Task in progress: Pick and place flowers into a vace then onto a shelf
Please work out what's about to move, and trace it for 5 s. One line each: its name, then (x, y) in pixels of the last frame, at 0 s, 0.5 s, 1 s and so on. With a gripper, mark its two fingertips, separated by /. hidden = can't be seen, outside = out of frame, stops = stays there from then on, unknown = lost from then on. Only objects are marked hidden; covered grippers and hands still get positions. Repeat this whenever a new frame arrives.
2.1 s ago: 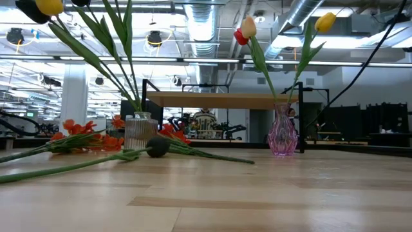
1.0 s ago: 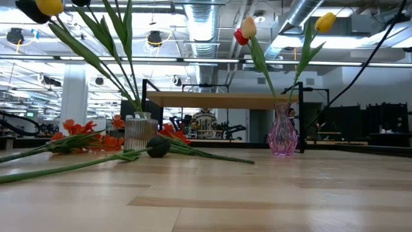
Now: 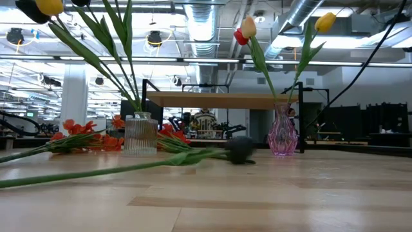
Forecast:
black tulip: (145, 166) (146, 164) (152, 132) (201, 47) hidden hidden hidden hidden hidden hidden hidden

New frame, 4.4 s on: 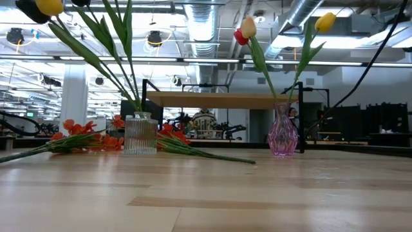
black tulip: hidden hidden hidden hidden hidden hidden (325, 16) (316, 19) (305, 20) (289, 20) (284, 13)

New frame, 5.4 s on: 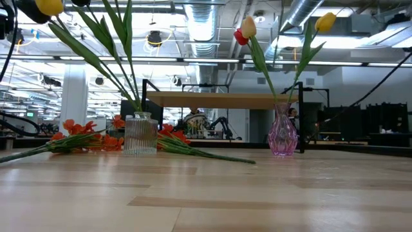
black tulip: (282, 12) (282, 12) (280, 23) (279, 34) (275, 46) (275, 51) (277, 71) (278, 78) (280, 80) stops
robot's right gripper: outside outside (268, 12)/(268, 12) (269, 20)/(269, 20) (262, 33)/(262, 33) (262, 35)/(262, 35) (266, 37)/(265, 42) (274, 43)/(273, 50) (287, 33)/(287, 43) (293, 12)/(293, 23) outside

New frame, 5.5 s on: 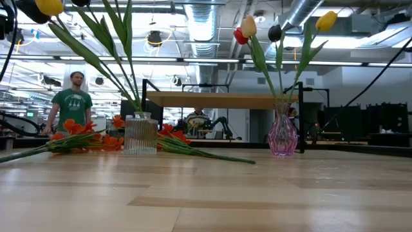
robot's right gripper: outside outside outside (247, 38)/(258, 43) (201, 95)/(213, 95) (164, 106)/(173, 105) (219, 27)/(221, 35) (219, 82)/(223, 88) (197, 111)/(207, 114) (205, 146)/(222, 147) (212, 160)/(230, 161)

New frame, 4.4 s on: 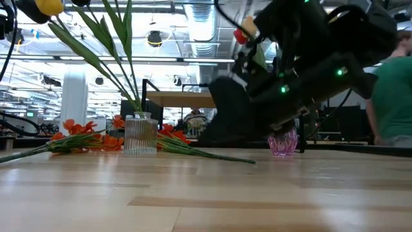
red flower bunch: (190, 148) (190, 148) (190, 148) (190, 148) (191, 148) (195, 148) (198, 147) (201, 147) (232, 145) (235, 128) (233, 98)
robot's right gripper: (201, 138)/(218, 140) (210, 158)/(227, 159) (219, 168)/(232, 167) (223, 172)/(235, 171) (229, 177)/(238, 174) (234, 174)/(236, 174) (235, 172)/(236, 172) (240, 164)/(240, 164) (289, 158)/(289, 158) (296, 130)/(296, 130) (294, 88)/(294, 88)

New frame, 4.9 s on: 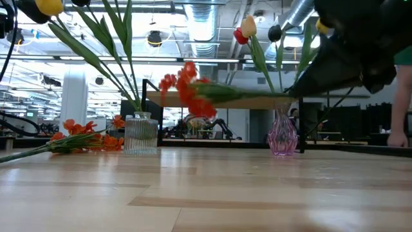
red flower bunch: (235, 93) (227, 116) (220, 139) (211, 152) (201, 151) (197, 151) (220, 143) (196, 60) hidden hidden hidden
robot's right gripper: (294, 96)/(294, 96) (283, 48)/(283, 48) (270, 6)/(270, 6) (217, 92)/(225, 99) (198, 174)/(214, 168) (210, 174)/(212, 173) (233, 162)/(233, 162) (265, 67)/(265, 67) outside outside outside

